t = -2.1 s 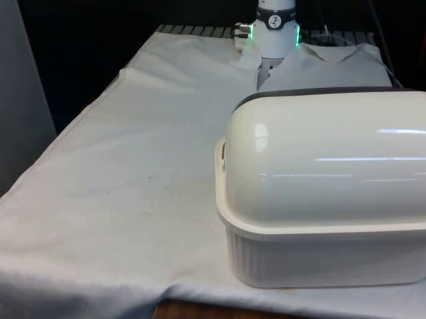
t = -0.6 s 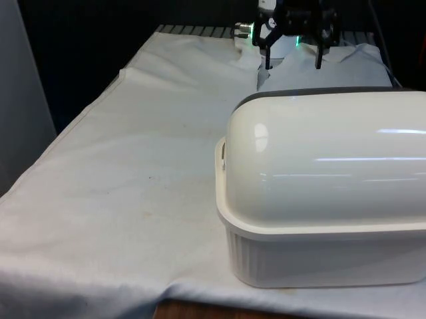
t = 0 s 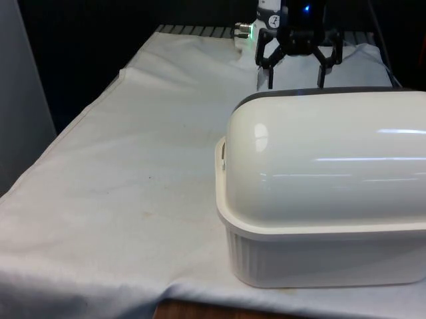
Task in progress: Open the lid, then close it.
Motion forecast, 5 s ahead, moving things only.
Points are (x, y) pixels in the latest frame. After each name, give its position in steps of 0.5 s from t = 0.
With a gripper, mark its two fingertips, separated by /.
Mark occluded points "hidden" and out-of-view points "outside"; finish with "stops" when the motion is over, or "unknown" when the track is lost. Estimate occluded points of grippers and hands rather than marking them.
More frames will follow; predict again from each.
black two-finger gripper: (270, 88)/(320, 89) (270, 104)/(322, 104) (281, 114)/(316, 114) (293, 121)/(310, 121) (303, 119)/(309, 119) (310, 118)/(315, 118) (317, 118)/(322, 118) (316, 119)/(322, 119) (315, 119)/(320, 119) (315, 120)/(320, 120) (317, 112)/(323, 112)

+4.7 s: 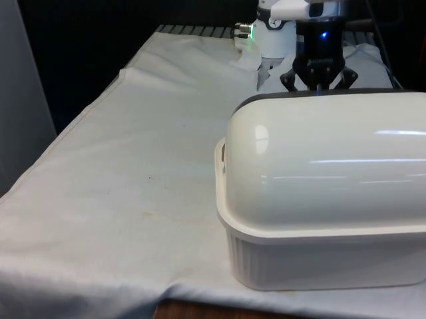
grey lid with copper handle: (324, 112) (325, 111) (327, 112) (330, 114) (331, 115) stops
black two-finger gripper: (315, 118)/(321, 118) (319, 107)/(324, 107) (325, 103)/(330, 103) (330, 93)/(336, 93) (336, 76)/(342, 76) (342, 55)/(349, 55) (349, 29)/(357, 29) outside outside outside outside

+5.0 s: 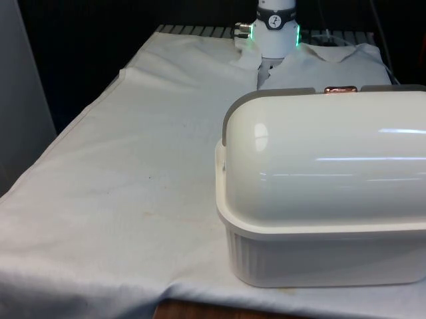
black two-finger gripper: outside (337, 15)/(423, 15) (364, 34)/(413, 34) (378, 57)/(400, 56) (378, 81)/(387, 81) (367, 95)/(375, 95) (361, 100)/(368, 100) (362, 94)/(370, 94) (362, 90)/(370, 90) (360, 92)/(368, 92) (356, 95)/(364, 95)

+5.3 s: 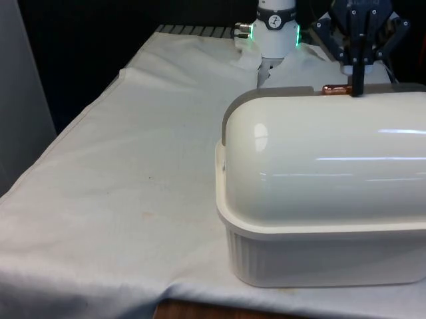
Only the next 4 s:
black two-finger gripper: (353, 96)/(361, 96) (345, 96)/(352, 96) (341, 94)/(348, 94) (337, 96)/(343, 96) (332, 98)/(339, 98) (328, 96)/(334, 96) (323, 84)/(328, 84) (317, 75)/(323, 75) (313, 72)/(324, 72)

